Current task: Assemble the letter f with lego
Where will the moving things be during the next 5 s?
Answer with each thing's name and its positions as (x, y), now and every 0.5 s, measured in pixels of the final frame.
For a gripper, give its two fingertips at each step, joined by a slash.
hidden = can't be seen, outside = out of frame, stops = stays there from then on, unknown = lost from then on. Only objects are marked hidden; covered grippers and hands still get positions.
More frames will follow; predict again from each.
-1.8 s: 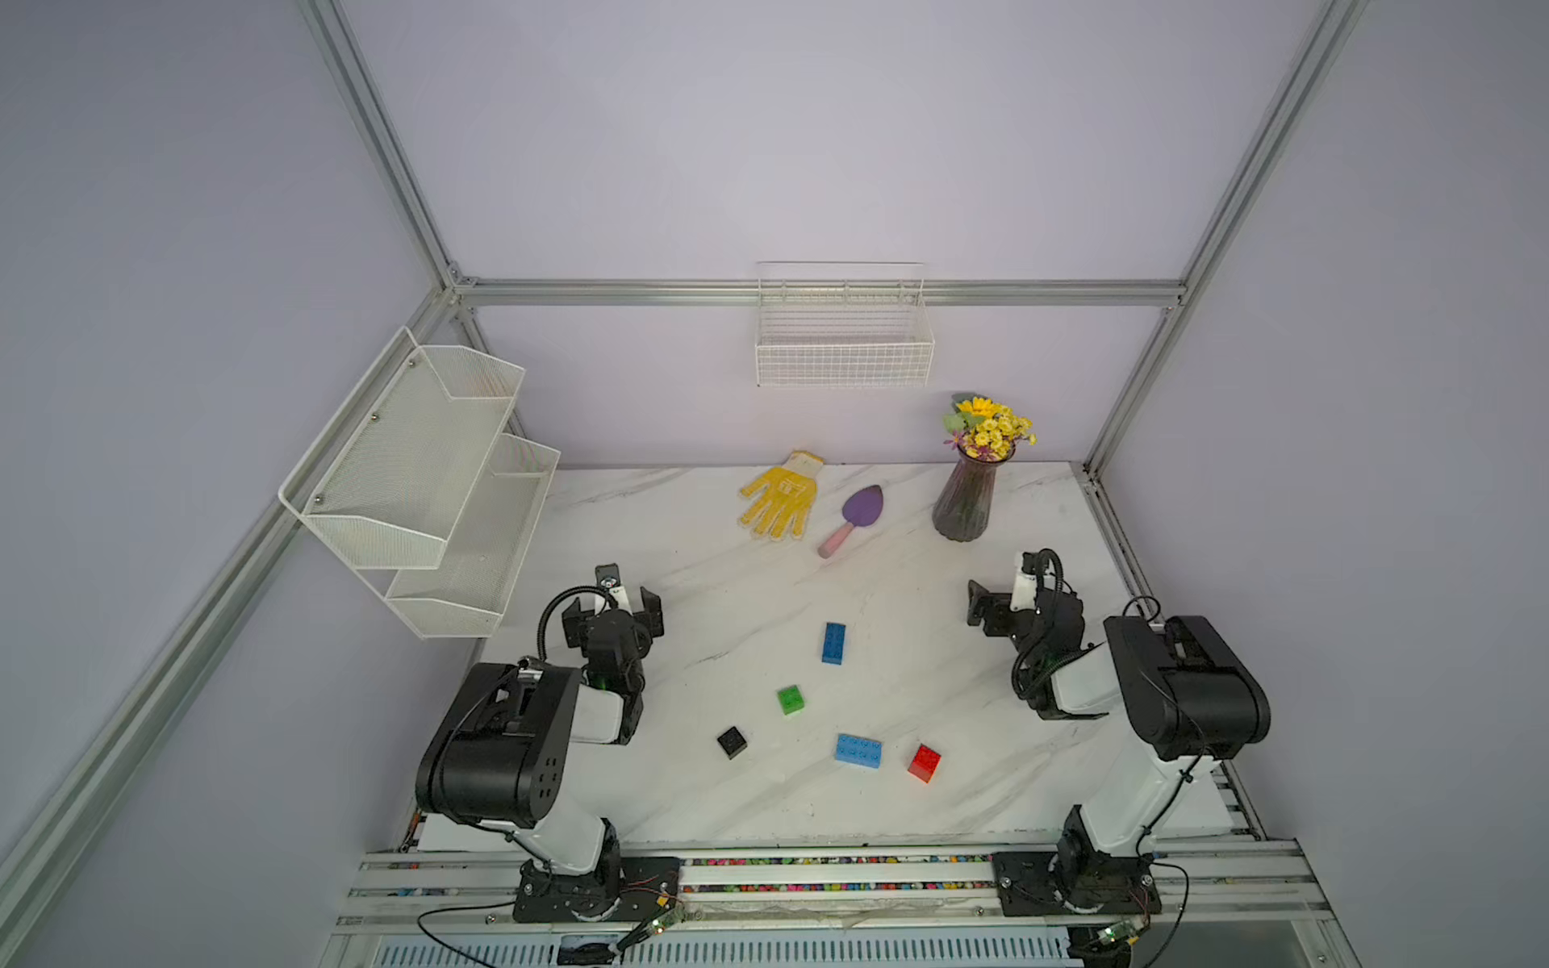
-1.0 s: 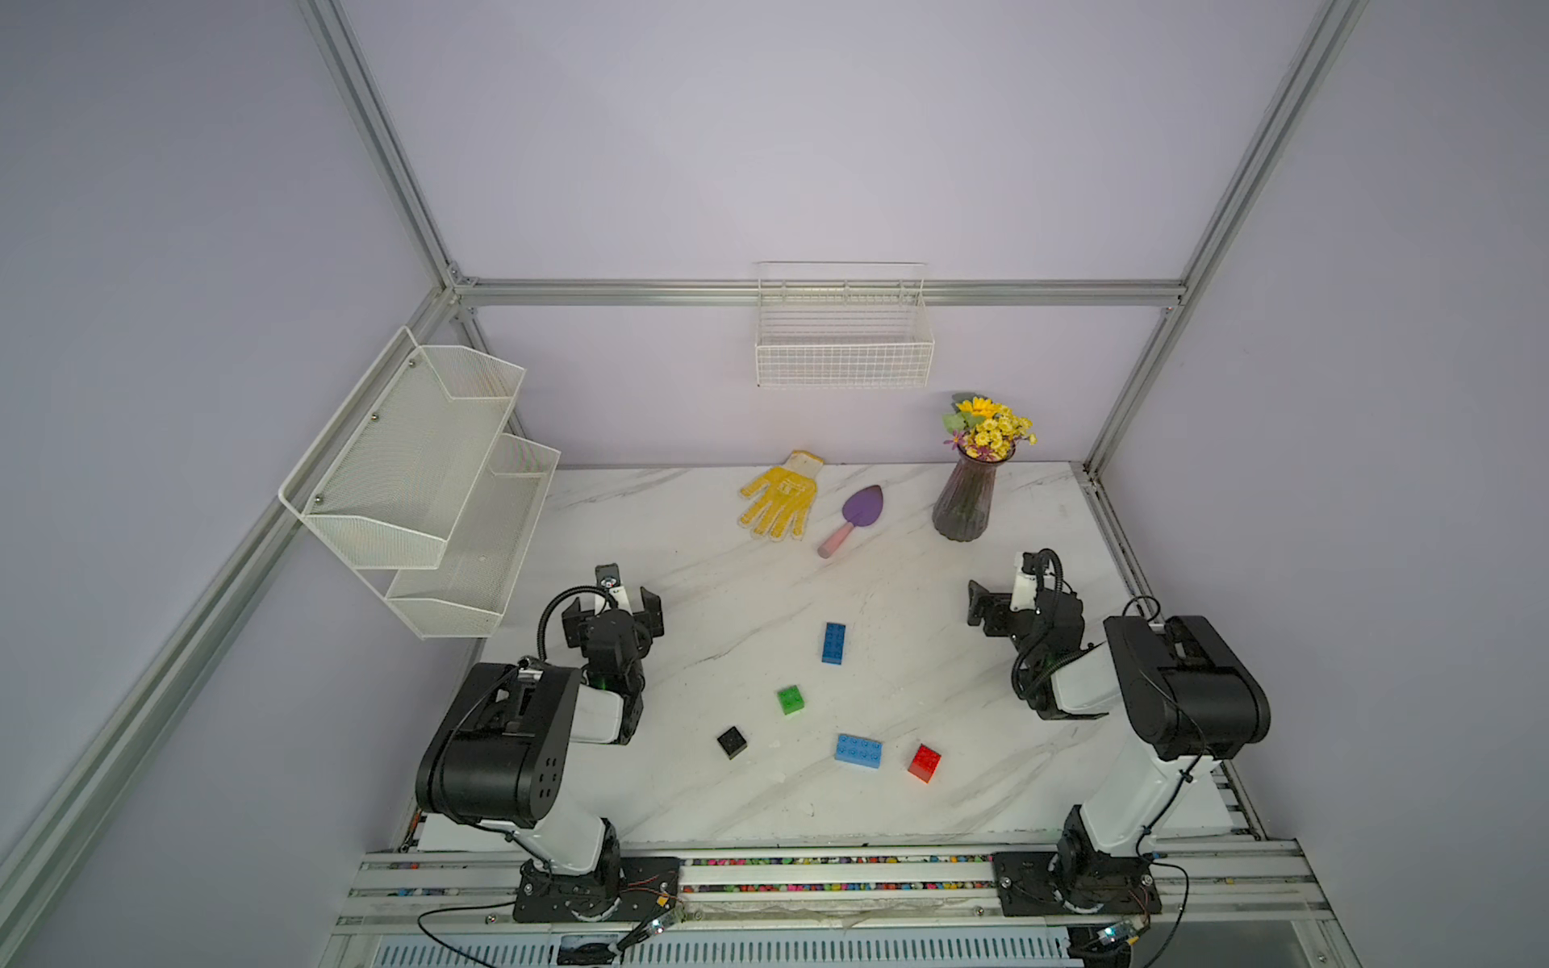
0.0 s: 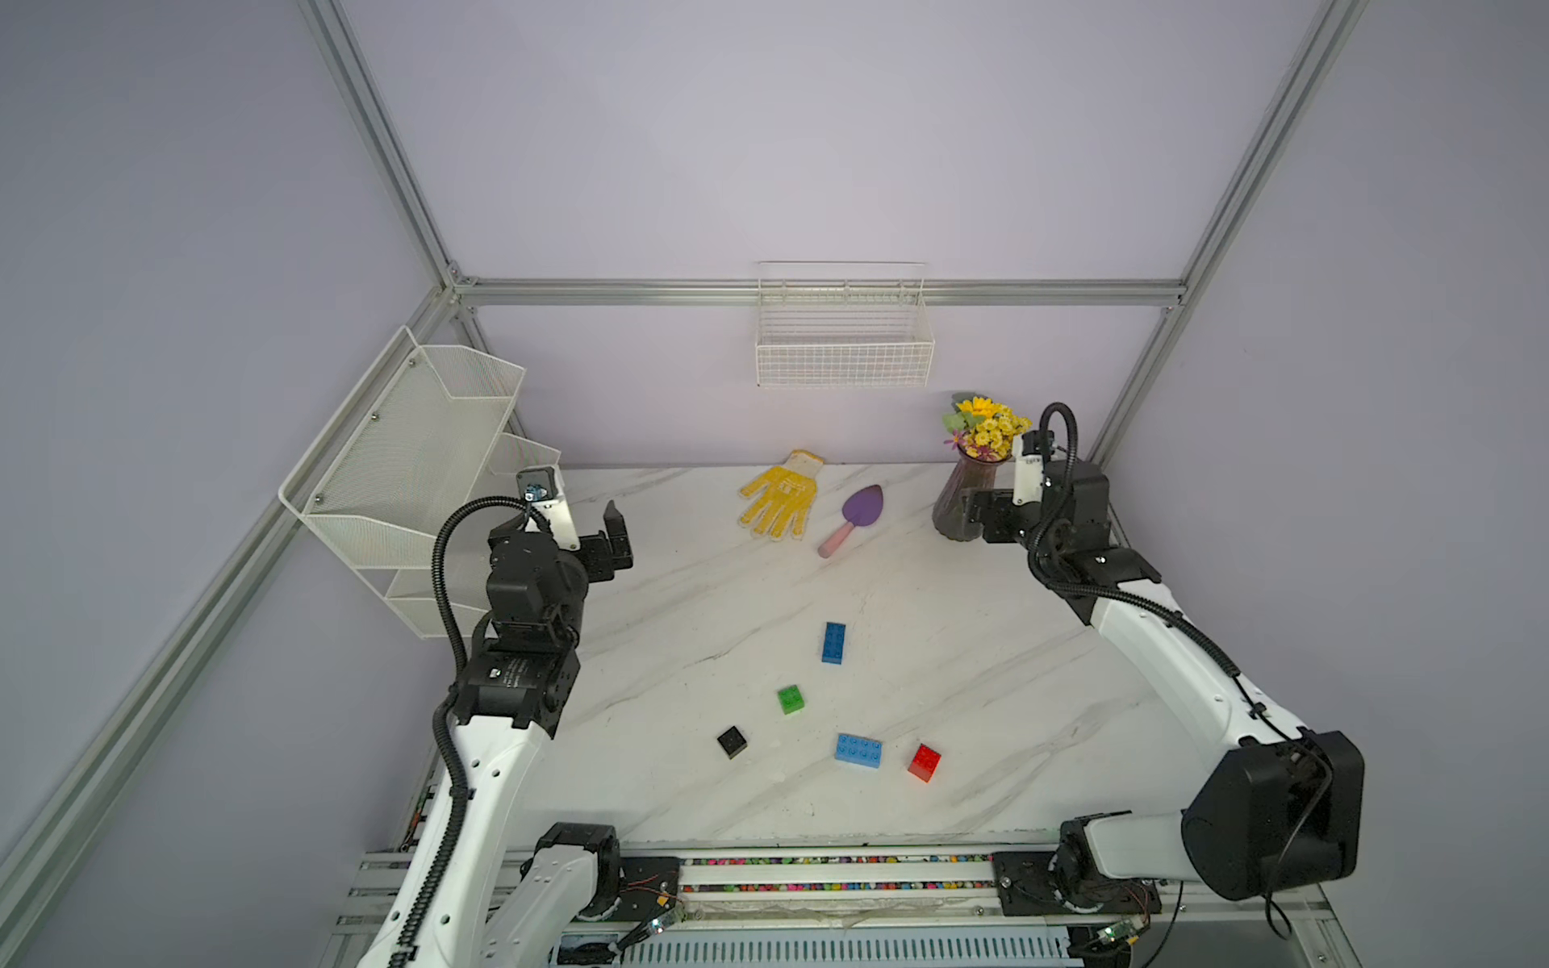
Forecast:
red lego brick: (925, 762) (925, 762) hidden hidden hidden hidden hidden hidden (867, 656) hidden hidden
robot's left gripper: (530, 514)/(611, 506) (576, 611)/(653, 624) (595, 646)/(667, 664) (628, 654)/(692, 684) (670, 668)/(719, 721) stops
robot's right gripper: (961, 495)/(1019, 495) (897, 669)/(948, 652) (902, 753)/(948, 734) (911, 767)/(955, 751) (913, 772)/(953, 759) (909, 769)/(945, 760) (908, 766)/(936, 758) (877, 718)/(904, 709) (861, 661)/(885, 653) (854, 663)/(873, 646) (852, 672)/(873, 645)

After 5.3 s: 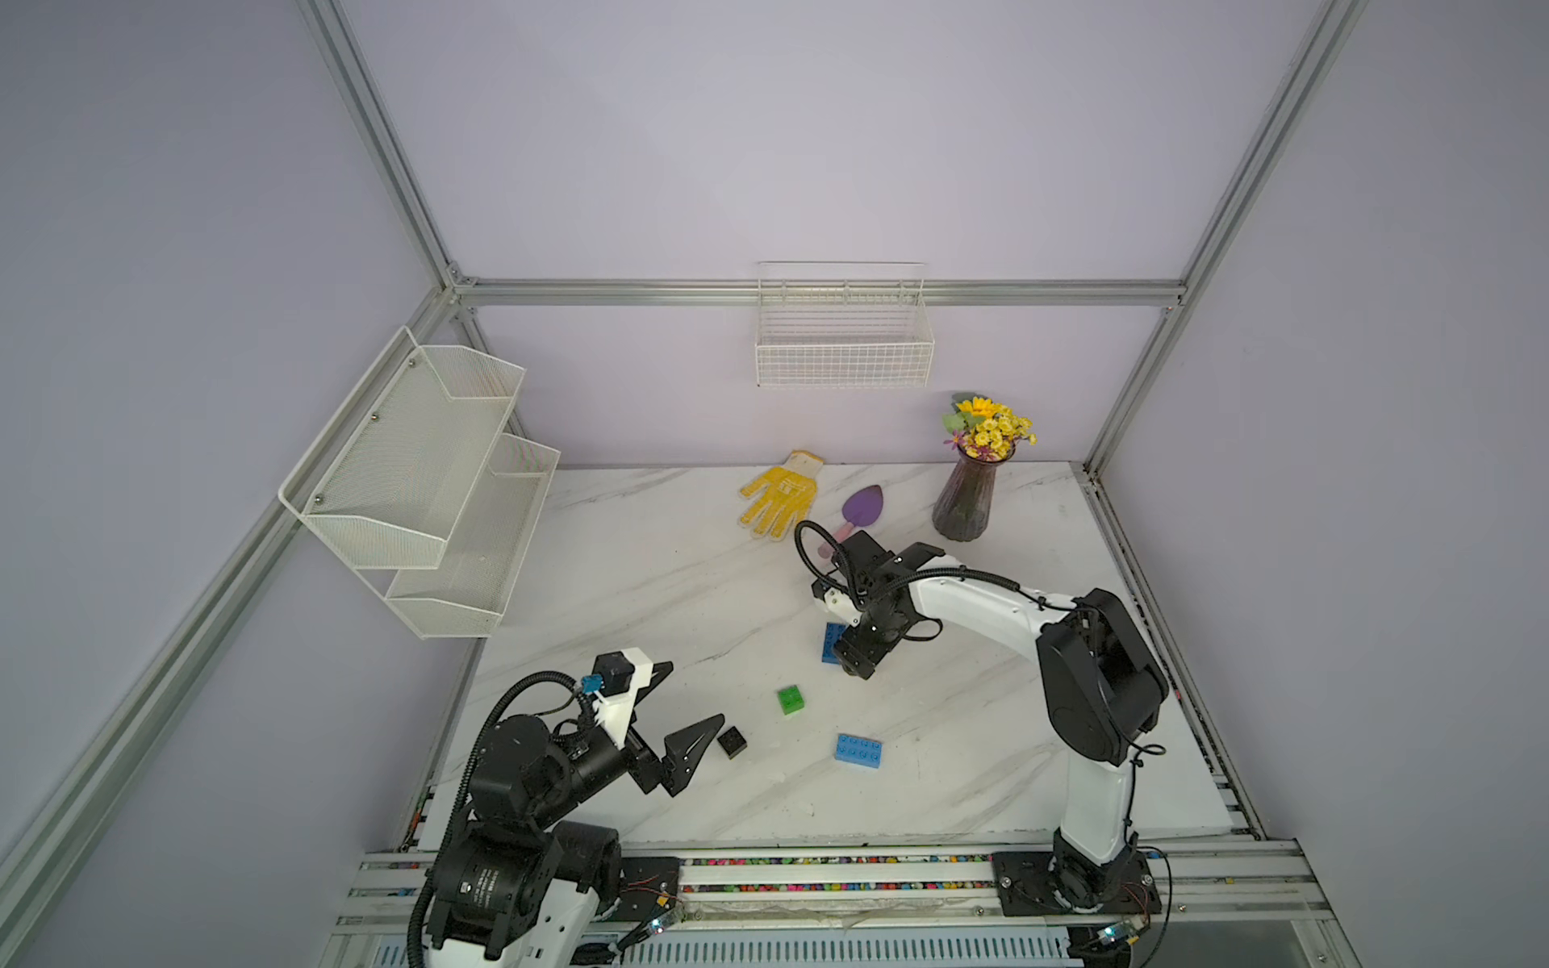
dark blue long lego brick: (833, 644) (833, 644) (833, 644) (833, 644) (832, 644) (830, 643) (828, 642) (828, 644) (828, 644) (818, 603) (862, 617)
robot's right gripper: (848, 670)/(877, 636) (828, 586)/(870, 560) (829, 613)/(864, 612) (811, 643)/(844, 643) (812, 644)/(845, 644) (814, 645)/(842, 645) (814, 636)/(836, 635) (815, 639)/(840, 636) (819, 644)/(837, 641) (808, 604)/(825, 596) (864, 633)/(869, 615)

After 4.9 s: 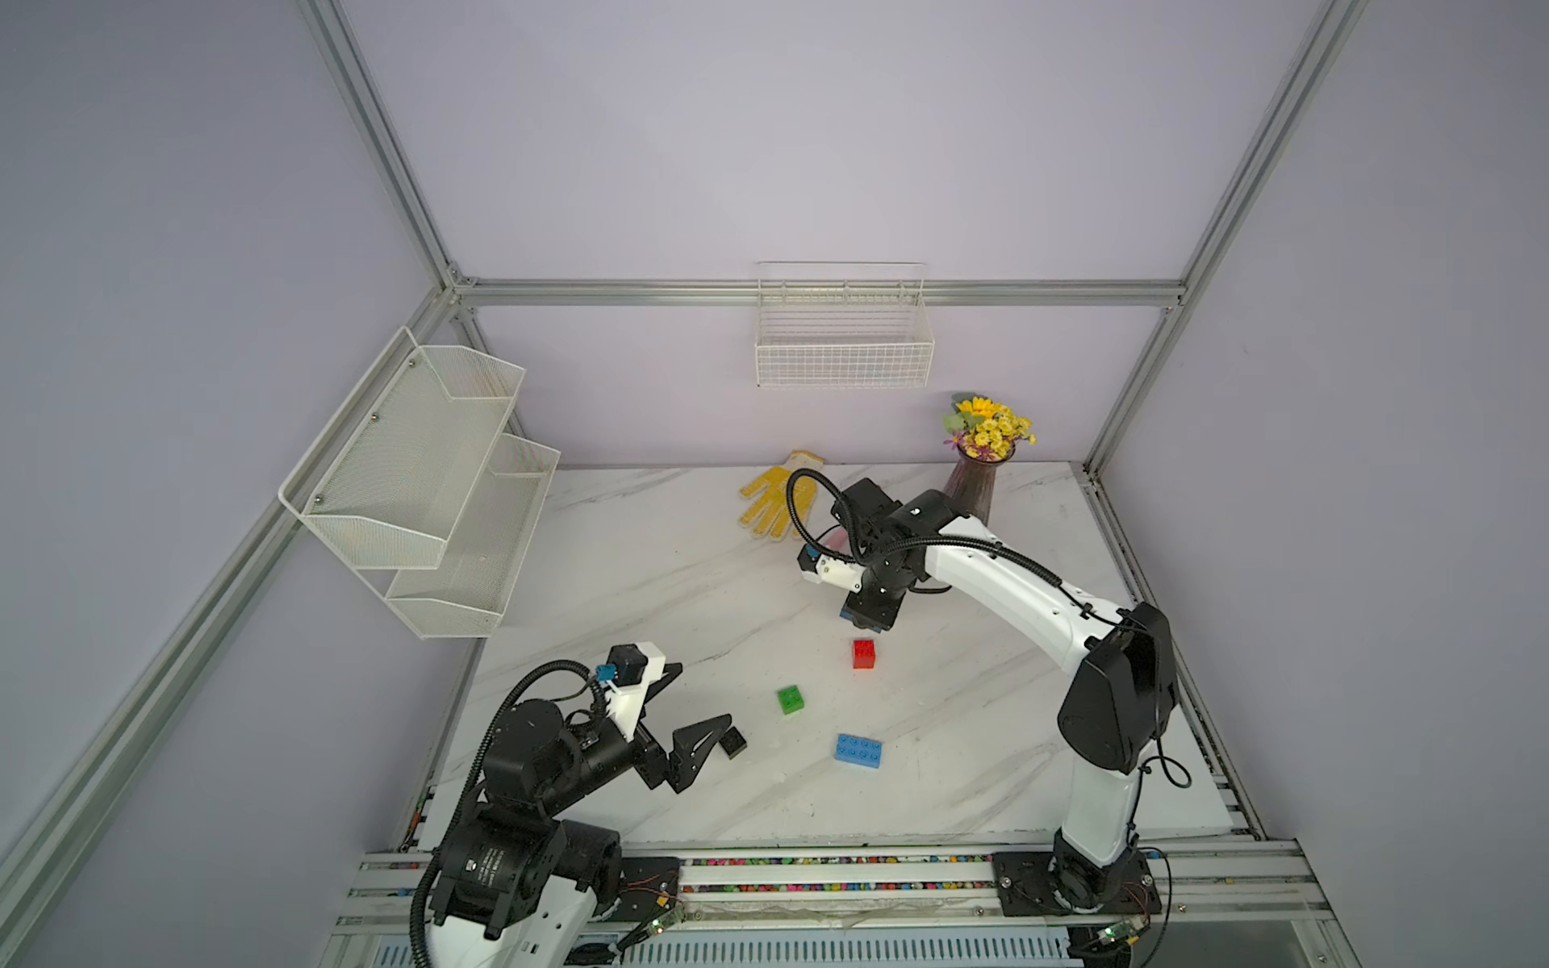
robot's right gripper: (859, 624)/(866, 606) (871, 640)/(870, 619) (861, 631)/(860, 612) (861, 643)/(859, 624) (861, 653)/(859, 635) stops

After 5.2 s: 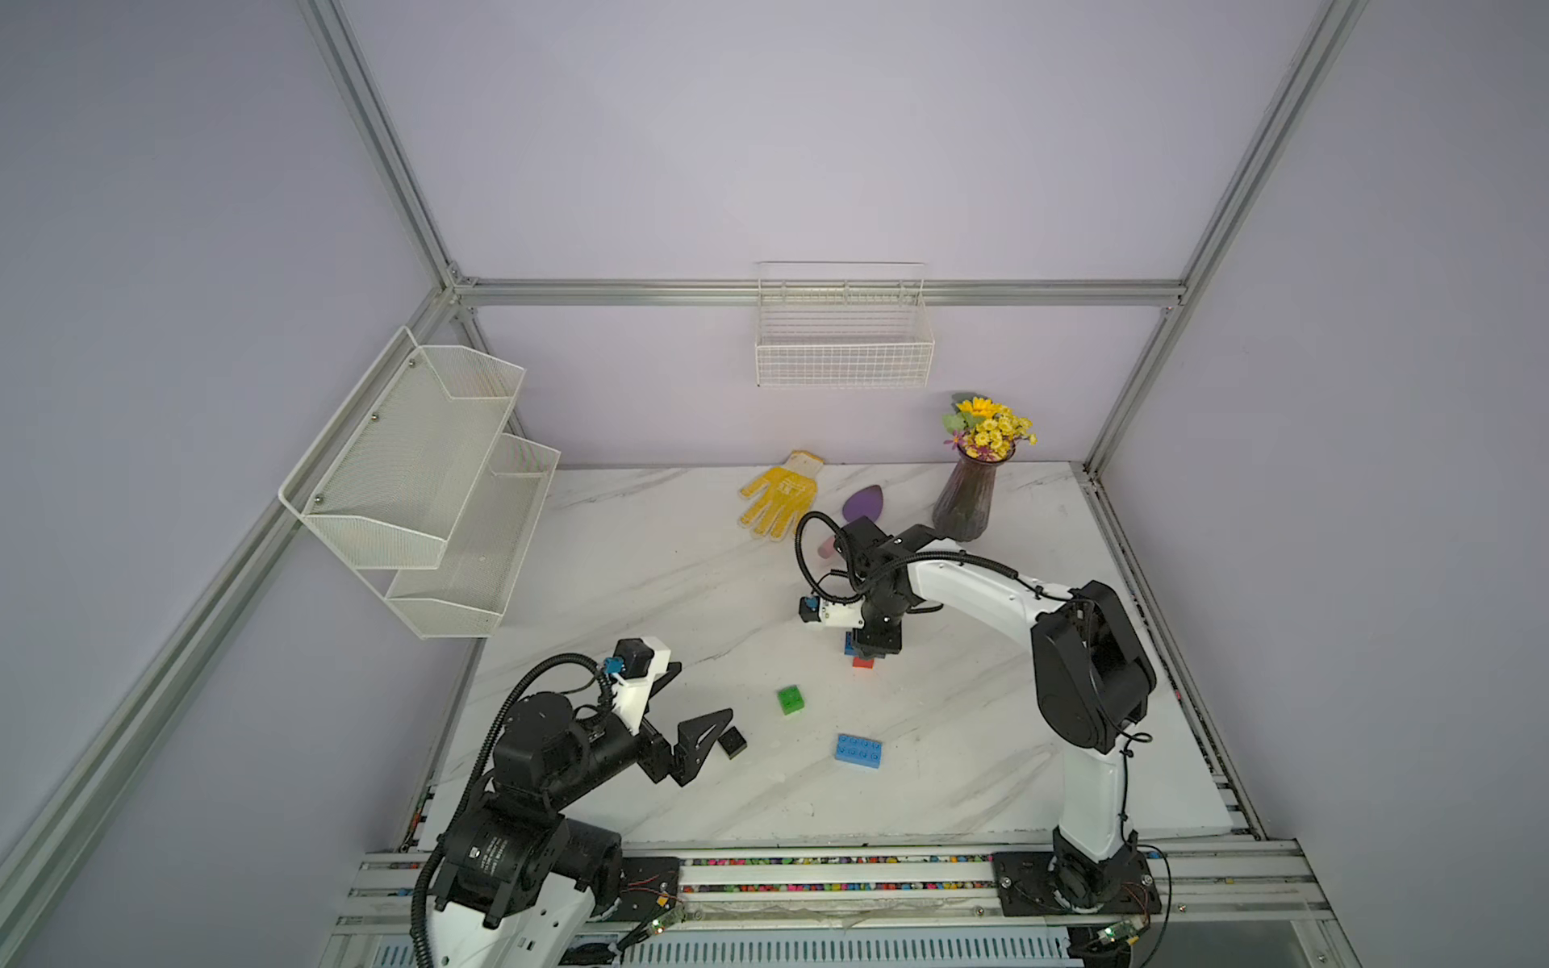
green lego brick: (791, 699) (791, 699) (791, 699) (791, 699) (791, 699) (791, 699) (791, 699) (791, 699) (791, 699) (791, 699) (822, 625)
robot's right gripper: (863, 657)/(863, 639) (861, 650)/(863, 630) (857, 650)/(858, 630) (853, 649)/(855, 628) (849, 645)/(851, 616) (828, 632)/(830, 594) (797, 692)/(793, 658) (794, 712)/(787, 678) (793, 718)/(786, 687) (789, 707)/(785, 688) (812, 639)/(812, 620)

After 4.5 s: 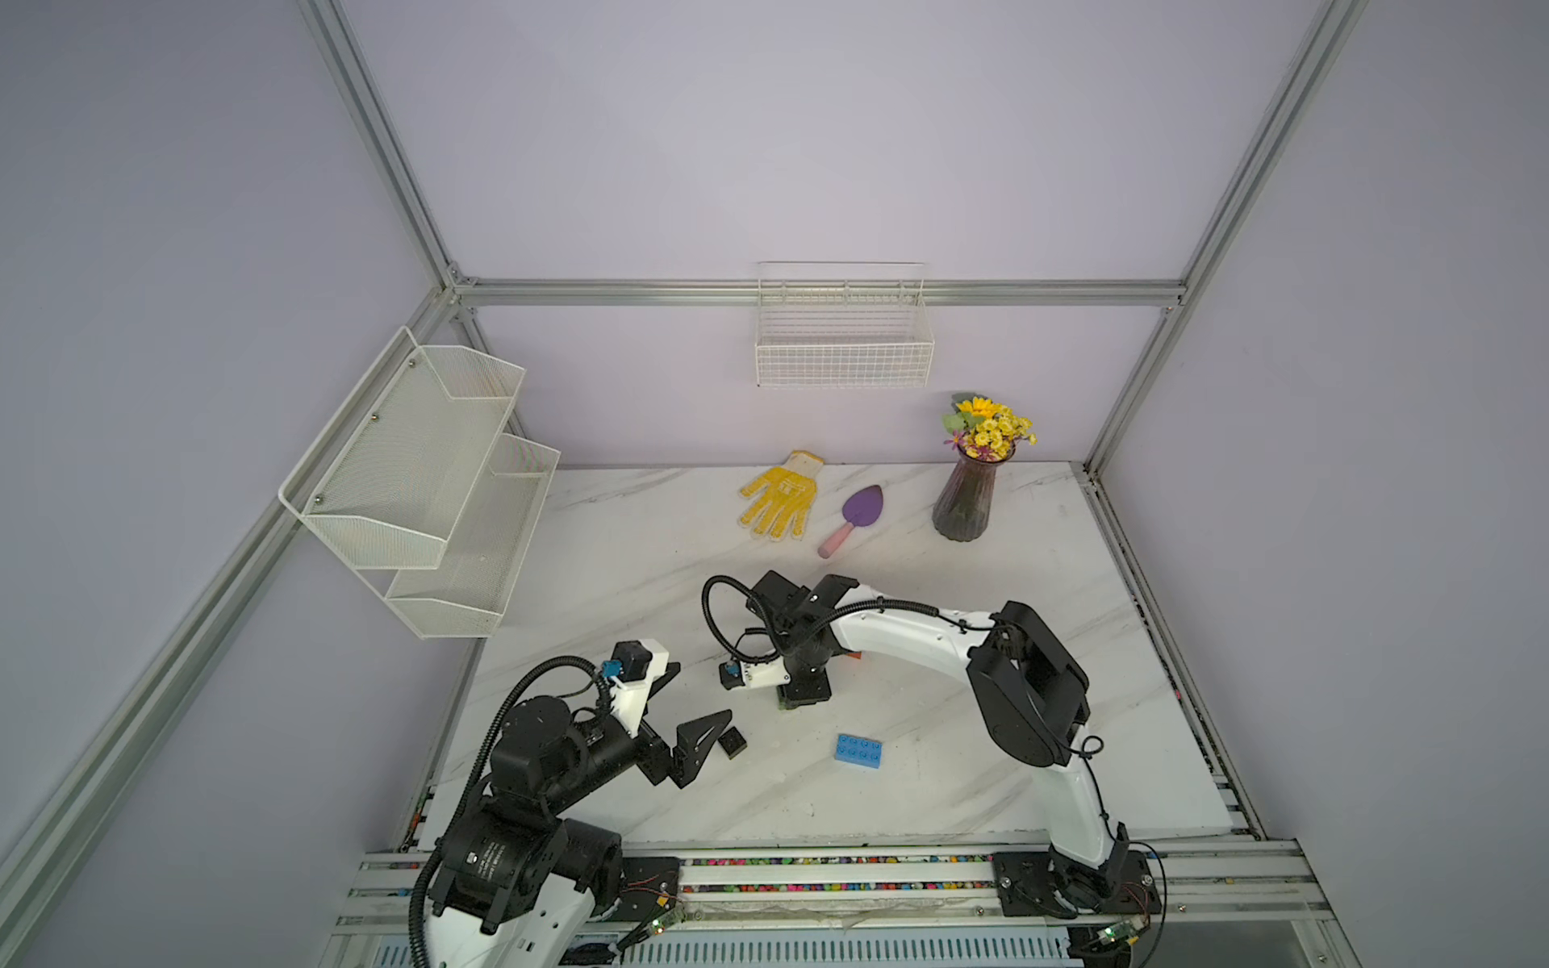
green lego brick: (791, 699) (822, 625) (846, 608) (859, 612) (859, 622) stops
robot's right gripper: (789, 707)/(785, 688) (812, 639)/(812, 620) (841, 618)/(844, 600) (857, 626)/(861, 608) (857, 633)/(860, 617) (855, 636)/(859, 620) (856, 635)/(860, 619) (854, 637)/(857, 620) (853, 637)/(857, 619) (852, 634)/(859, 607) (834, 625)/(840, 592)

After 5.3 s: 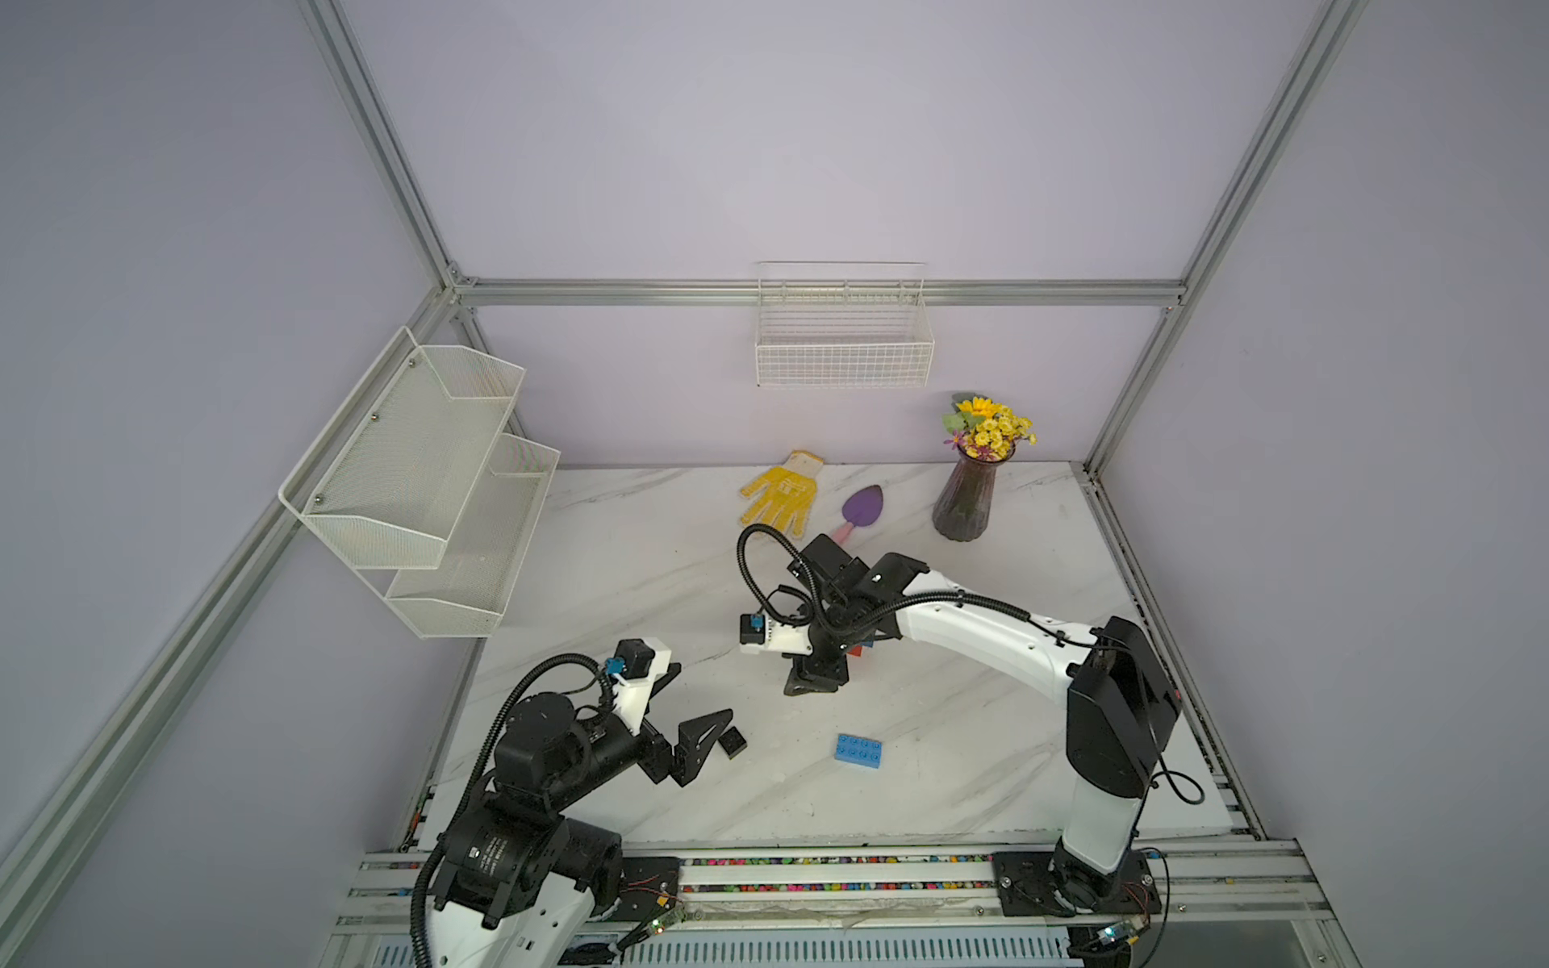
black lego brick: (731, 741) (731, 741) (731, 741) (733, 743) (733, 743) (743, 721) (813, 605) (852, 595) (858, 610) stops
robot's right gripper: (788, 692)/(786, 656) (755, 745)/(746, 706) (737, 756)/(725, 717) (736, 760)/(723, 723) (732, 758)/(726, 739) (745, 729)/(741, 710) (809, 616)/(812, 598) (848, 606)/(852, 589) (855, 625)/(859, 609) stops

